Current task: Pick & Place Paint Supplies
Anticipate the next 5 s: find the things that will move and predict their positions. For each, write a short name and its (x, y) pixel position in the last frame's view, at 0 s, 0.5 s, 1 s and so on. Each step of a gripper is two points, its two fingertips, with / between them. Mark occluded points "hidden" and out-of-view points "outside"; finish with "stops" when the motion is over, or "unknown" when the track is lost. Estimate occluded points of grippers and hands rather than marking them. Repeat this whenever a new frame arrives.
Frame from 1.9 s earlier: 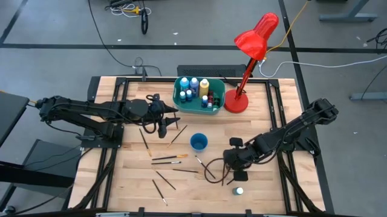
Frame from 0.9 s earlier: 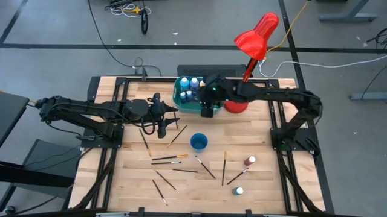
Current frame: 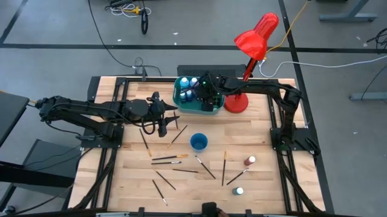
red paint bottle: (249, 161) (249, 161) (249, 161) (249, 161) hidden hidden hidden hidden (234, 148) (229, 147) (230, 136)
robot's right gripper: (199, 99)/(199, 94) (197, 96)/(198, 89) (197, 103)/(197, 95) (209, 141)/(207, 133) (238, 158)/(239, 150) (253, 159)/(255, 153) (250, 163)/(254, 158) (248, 158)/(251, 152) (236, 156)/(235, 149) (231, 154)/(227, 147) (226, 151)/(221, 145)

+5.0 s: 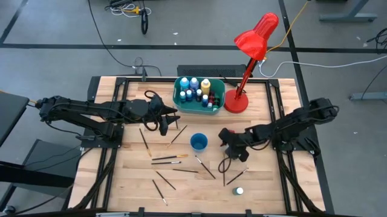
red paint bottle: (230, 136) hidden hidden (226, 129) hidden hidden (225, 124) (221, 124) (211, 120) (200, 117) (196, 118)
robot's left gripper: (178, 111)/(180, 117) (178, 110)/(180, 117) (178, 111)/(180, 117) (178, 113)/(180, 119) (178, 114)/(180, 121) (179, 115)/(180, 122) (179, 116)/(180, 123) (179, 116)/(180, 123) (178, 113)/(180, 121) (180, 110)/(181, 118) (191, 113)/(191, 121)
robot's right gripper: (226, 151)/(221, 145) (227, 149)/(222, 144) (219, 142)/(215, 137) (226, 141)/(220, 139) (222, 134)/(218, 130) (223, 136)/(224, 129) (228, 132)/(231, 124) (228, 130)/(229, 124) (219, 129)/(220, 124) (202, 124)/(201, 118) (200, 126)/(199, 120)

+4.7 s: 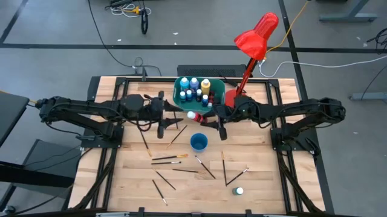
red paint bottle: (196, 117) (196, 118) (196, 118) (196, 115) (194, 107) (191, 97) (191, 95) hidden hidden hidden hidden
robot's left gripper: (184, 111)/(184, 119) (193, 112)/(193, 121) (193, 112)/(193, 119) (193, 112)/(193, 118) (188, 104)/(190, 109) (191, 90)/(193, 94) (190, 93)/(193, 97) (189, 96)/(192, 99) (190, 97)/(193, 100) (191, 95)/(195, 100) (194, 97)/(196, 103)
robot's right gripper: (200, 124)/(200, 118) (200, 126)/(199, 120) (200, 126)/(199, 120) (199, 124)/(199, 118) (208, 111)/(212, 101) (213, 109)/(217, 99) (213, 111)/(216, 101) (213, 111)/(215, 101) (213, 111)/(215, 101) (212, 111)/(215, 101) (204, 130)/(203, 119)

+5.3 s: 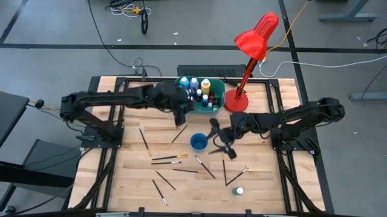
green paint bottle: (238, 191) (238, 191) (238, 191) (237, 191) (236, 190) (215, 148) (202, 113) (199, 102) stops
robot's left gripper: (193, 103)/(195, 110) (194, 115)/(196, 122) (198, 123)/(199, 130) (202, 128)/(201, 135) (202, 128)/(201, 135) (197, 134)/(195, 142) (177, 117)/(175, 126) (173, 108)/(173, 116) (173, 105)/(174, 113) stops
robot's right gripper: (208, 153)/(203, 142) (252, 195)/(239, 193) (245, 201)/(235, 198) (240, 197)/(232, 194) (235, 197)/(230, 195) (218, 169)/(215, 165) (199, 103)/(201, 98) (195, 97)/(198, 93) (195, 98)/(198, 95) (195, 100)/(198, 97) (195, 102)/(198, 98)

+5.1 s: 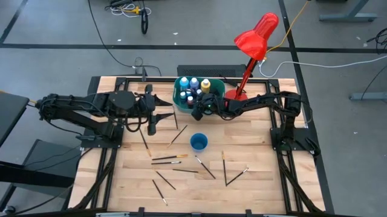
wide orange-tipped paintbrush: (170, 157) (170, 157) (170, 157) (170, 157) (170, 157) (170, 157) (170, 157) (177, 154) (188, 148) (200, 142) hidden
robot's left gripper: (173, 105)/(174, 113) (171, 107)/(172, 116) (171, 119)/(173, 126) (171, 144)/(170, 151) (178, 148)/(179, 154) (186, 152)/(186, 158) (185, 156)/(185, 156) (189, 146)/(189, 147) (190, 135)/(190, 136) (204, 141)/(204, 141) (219, 142)/(219, 142)
robot's right gripper: (194, 102)/(198, 98) (192, 99)/(196, 93) (191, 120)/(192, 112) (192, 145)/(191, 136) (192, 148)/(191, 139) (193, 148)/(191, 139) (193, 148)/(192, 139) (193, 148)/(192, 139) (202, 145)/(200, 136) (209, 129)/(211, 120) (216, 124)/(218, 115)

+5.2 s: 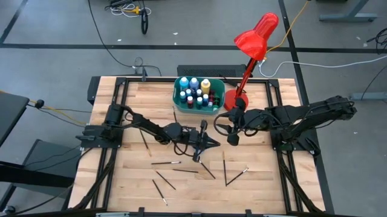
thin black paintbrush: hidden hidden hidden (177, 136) (177, 136) (177, 136) (177, 136) (177, 136) (177, 136) (178, 134) (180, 128)
robot's left gripper: (220, 144)/(220, 145) (220, 145)/(220, 147) (221, 139)/(220, 145) (202, 135)/(201, 139) (176, 131)/(177, 134) (174, 138)/(176, 139) (174, 139)/(175, 140) (174, 136)/(176, 138) (175, 136)/(175, 136) (180, 138)/(180, 139) (177, 126)/(177, 126)
robot's right gripper: (217, 125)/(219, 116) (217, 125)/(219, 116) (217, 128)/(218, 120) (217, 130)/(218, 121) (214, 129)/(216, 121) (205, 135)/(207, 126) (203, 134)/(203, 125) (203, 132)/(203, 123) (202, 130)/(202, 121) stops

